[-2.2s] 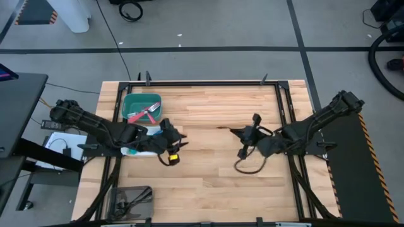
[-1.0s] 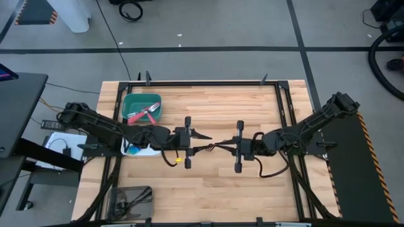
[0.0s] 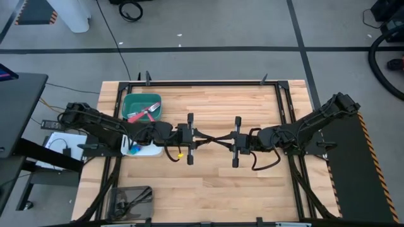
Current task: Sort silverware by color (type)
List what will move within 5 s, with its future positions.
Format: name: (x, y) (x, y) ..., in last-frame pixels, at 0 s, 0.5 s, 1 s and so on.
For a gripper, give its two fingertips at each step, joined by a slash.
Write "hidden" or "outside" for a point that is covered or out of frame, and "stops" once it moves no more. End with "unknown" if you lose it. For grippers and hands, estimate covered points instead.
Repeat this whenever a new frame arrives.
black fork: (211, 139) (203, 141) (170, 164) (142, 191) (134, 199) stops
robot's left gripper: (214, 137)/(215, 139) (209, 139)/(209, 139) (178, 160)/(178, 161) (149, 184)/(149, 184) (137, 189)/(138, 190) (138, 191)/(140, 193) (150, 186)/(151, 190) (168, 176)/(166, 180) (169, 163)/(167, 167) (166, 166)/(164, 169) (162, 166)/(161, 169)
robot's right gripper: (213, 141)/(213, 139) (214, 145)/(214, 143) (217, 137)/(217, 135) (216, 134)/(217, 132) (215, 123)/(216, 122) (215, 123)/(216, 121) (216, 123)/(217, 121) (227, 127)/(227, 125) (239, 119)/(239, 117) (240, 128)/(240, 127) (241, 133)/(241, 131)

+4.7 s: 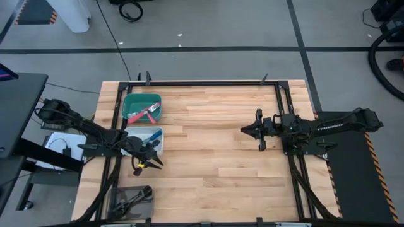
robot's left gripper: (163, 166)/(162, 169) (162, 166)/(160, 169) (164, 163)/(162, 166) (166, 159)/(164, 162) (166, 159)/(165, 162) (166, 158)/(165, 162) (161, 153)/(160, 156) (155, 136)/(154, 140) (147, 125)/(146, 128) (143, 122)/(141, 126) (143, 122)/(141, 126)
robot's right gripper: (240, 130)/(240, 129) (241, 134)/(241, 133) (241, 134)/(241, 132) (241, 134)/(241, 132) (241, 134)/(241, 132) (244, 129)/(244, 127) (252, 123)/(252, 122) (261, 118)/(261, 116) (262, 116)/(262, 115) (263, 122)/(263, 121) (263, 122)/(263, 120)

